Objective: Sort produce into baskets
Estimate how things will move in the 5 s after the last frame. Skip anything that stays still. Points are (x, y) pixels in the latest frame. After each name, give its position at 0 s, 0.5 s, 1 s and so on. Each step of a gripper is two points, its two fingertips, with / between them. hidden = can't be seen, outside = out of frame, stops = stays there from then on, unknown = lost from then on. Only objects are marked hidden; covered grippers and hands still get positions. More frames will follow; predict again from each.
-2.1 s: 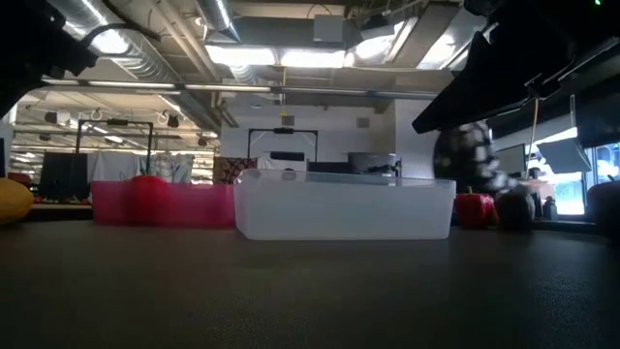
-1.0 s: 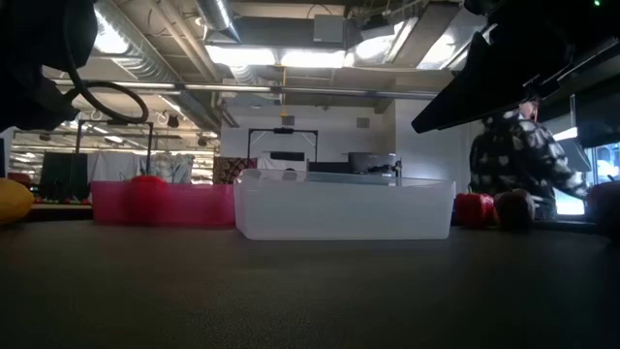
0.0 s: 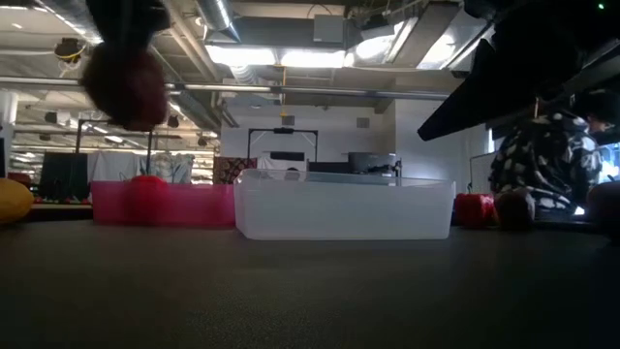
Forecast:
translucent white basket: (344, 206) (344, 206) (338, 206) (341, 205) (331, 203) (320, 202) (314, 204) (314, 204) (312, 204) (307, 204) (306, 204)
red onion: (126, 87) (249, 116) (262, 161) (248, 158) (232, 156) (225, 155) (234, 155) (245, 156) (247, 172) (246, 203) (264, 207)
left gripper: (113, 85)/(139, 85) (235, 107)/(252, 111) (252, 153)/(261, 158) (236, 153)/(246, 157) (219, 154)/(234, 156) (211, 155)/(229, 155) (218, 154)/(237, 154) (227, 154)/(247, 154) (228, 167)/(248, 166) (218, 191)/(243, 186) (209, 154)/(237, 149)
right gripper: (418, 132)/(424, 141) (423, 148)/(430, 154) (427, 187)/(454, 179) (438, 196)/(460, 197) (437, 190)/(457, 197) (438, 182)/(458, 196) (437, 173)/(458, 191) (428, 171)/(446, 184) (422, 170)/(435, 180) (422, 172)/(433, 178) (419, 171)/(430, 177)

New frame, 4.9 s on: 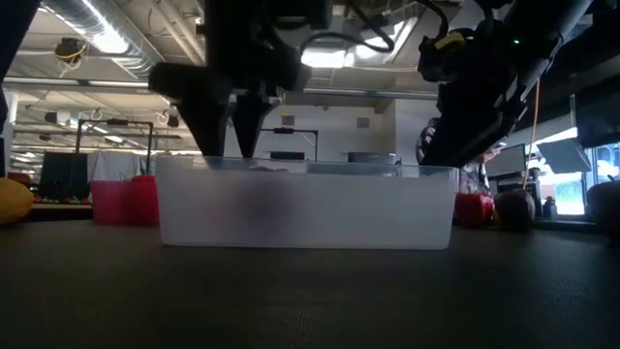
left gripper: (216, 170)/(247, 166) (183, 91)/(198, 80) (164, 45)/(169, 29) outside outside outside outside outside outside outside outside
right gripper: (419, 171)/(430, 177) (419, 171)/(430, 177) (419, 171)/(430, 177) (414, 171)/(426, 177) (409, 170)/(421, 177) (409, 168)/(421, 174) (410, 164)/(423, 171) (410, 162)/(425, 169) stops

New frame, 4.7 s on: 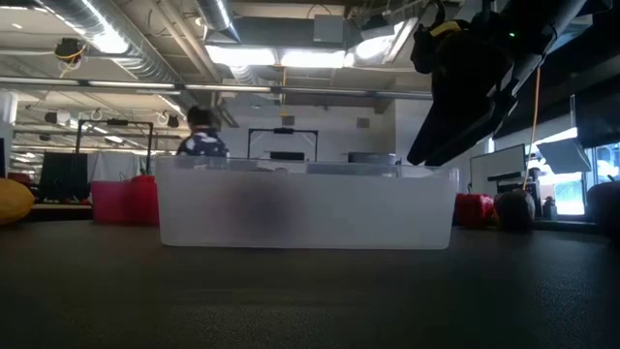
red bell pepper: hidden hidden hidden hidden (154, 72) (180, 97) (212, 136) (222, 174) hidden hidden hidden
left gripper: outside outside outside outside (165, 58)/(143, 64) (191, 85)/(171, 90) (224, 129)/(202, 128) (230, 173)/(210, 171) (235, 196)/(212, 194) (231, 183)/(209, 181) (236, 158)/(216, 162)
right gripper: (408, 160)/(426, 166) (406, 158)/(425, 165) (404, 157)/(424, 165) (401, 156)/(418, 164) (398, 156)/(409, 162) (391, 157)/(403, 161) (385, 161)/(410, 160) (385, 161)/(410, 160) (381, 159)/(405, 158) (379, 158)/(404, 157) (387, 152)/(411, 150)

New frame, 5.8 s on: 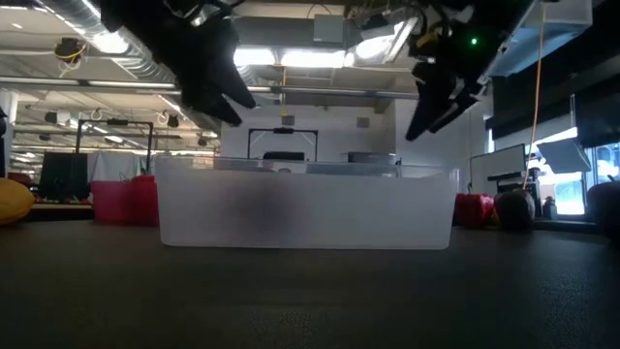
red bell pepper: (474, 210) (474, 210) (474, 210) (474, 210) (474, 210) (474, 210) (474, 210) (474, 210) (472, 210) (464, 200) (454, 188)
left gripper: (255, 106)/(240, 125) (251, 116)/(241, 130) (256, 111)/(246, 125) (256, 111)/(247, 125) (257, 110)/(247, 125) (258, 110)/(247, 124) (258, 110)/(247, 124) (258, 110)/(247, 124) (258, 110)/(247, 124) (257, 97)/(247, 113) (255, 81)/(246, 99)
right gripper: (408, 139)/(431, 132) (448, 172)/(469, 156) (448, 173)/(468, 153) (446, 172)/(464, 159) (454, 176)/(474, 163) (464, 186)/(490, 171) (461, 195)/(491, 184) (460, 207)/(489, 200) (459, 209)/(484, 205) (453, 200)/(475, 197) (445, 188)/(463, 185)

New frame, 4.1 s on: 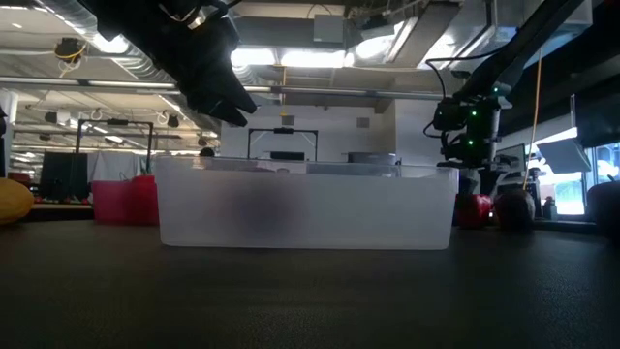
red bell pepper: (472, 210) (462, 198) (452, 185) (424, 169) (401, 155) (406, 151) (406, 148) (395, 131) (372, 105) (343, 106) (333, 110)
left gripper: (258, 110)/(247, 124) (256, 94)/(247, 110) (255, 78)/(246, 96) (255, 79)/(246, 98) (254, 77)/(246, 97) (257, 78)/(249, 99) (259, 79)/(252, 101) (259, 79)/(252, 101) (249, 52)/(246, 80) (247, 38)/(248, 69) (242, 39)/(249, 67)
right gripper: (459, 209)/(483, 206) (451, 197)/(472, 194) (444, 185)/(461, 183) (416, 167)/(431, 165) (391, 152)/(405, 155) (399, 147)/(411, 150) (401, 144)/(412, 147) (390, 123)/(401, 127) (365, 94)/(380, 103) (336, 92)/(351, 105) (327, 97)/(342, 110)

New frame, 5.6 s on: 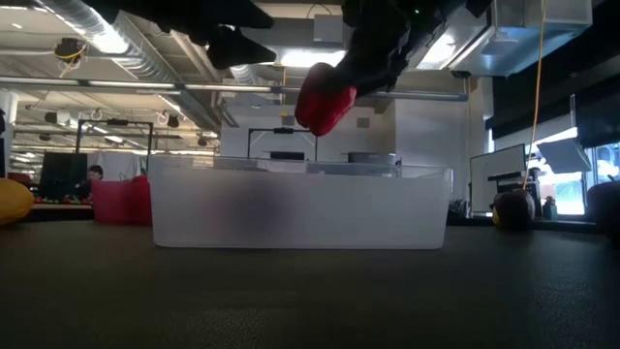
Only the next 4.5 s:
red bell pepper: (325, 100) (322, 95) (311, 76) (310, 73) (293, 67) (256, 69) (223, 91) (207, 124) (200, 160) hidden
left gripper: (273, 22)/(276, 57) (301, 37)/(301, 73) (314, 44)/(307, 75) (315, 46)/(307, 72) (296, 42)/(290, 67) (259, 47)/(256, 73) (229, 74)/(226, 96) (216, 115)/(208, 130) (210, 157)/(193, 165) (204, 189)/(182, 194)
right gripper: (319, 84)/(334, 97) (316, 78)/(332, 91) (306, 57)/(325, 76) (304, 54)/(324, 74) (334, 48)/(345, 71) (368, 65)/(375, 82) (384, 93)/(395, 105) (395, 120)/(408, 127) (402, 135)/(415, 139) (402, 135)/(415, 139)

